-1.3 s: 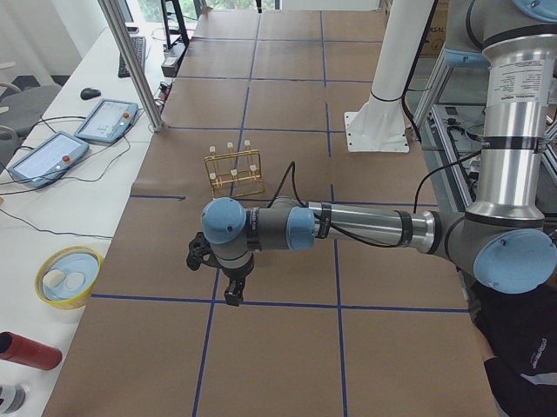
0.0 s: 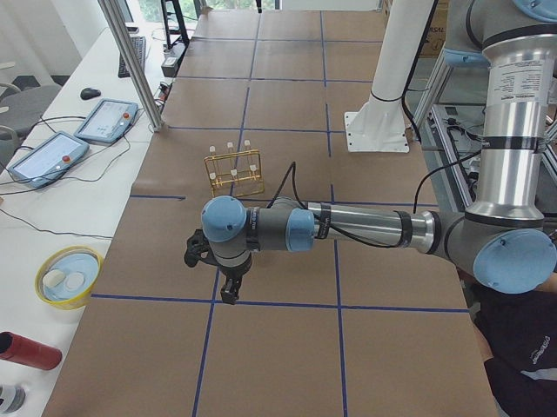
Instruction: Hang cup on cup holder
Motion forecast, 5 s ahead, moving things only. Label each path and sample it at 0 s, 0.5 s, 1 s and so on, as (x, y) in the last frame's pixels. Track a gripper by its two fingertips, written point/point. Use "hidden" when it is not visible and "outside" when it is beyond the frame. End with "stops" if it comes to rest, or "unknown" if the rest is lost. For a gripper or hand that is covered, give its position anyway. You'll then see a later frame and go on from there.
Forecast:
robot's left gripper: (235, 297)/(246, 266) (233, 295)/(244, 264) (227, 285)/(240, 255) (211, 268)/(224, 238) (203, 245)/(215, 217) (205, 215)/(215, 191) (208, 199)/(216, 177) (228, 201)/(232, 178) (242, 215)/(242, 192) (250, 235)/(247, 213) (258, 240)/(255, 218)

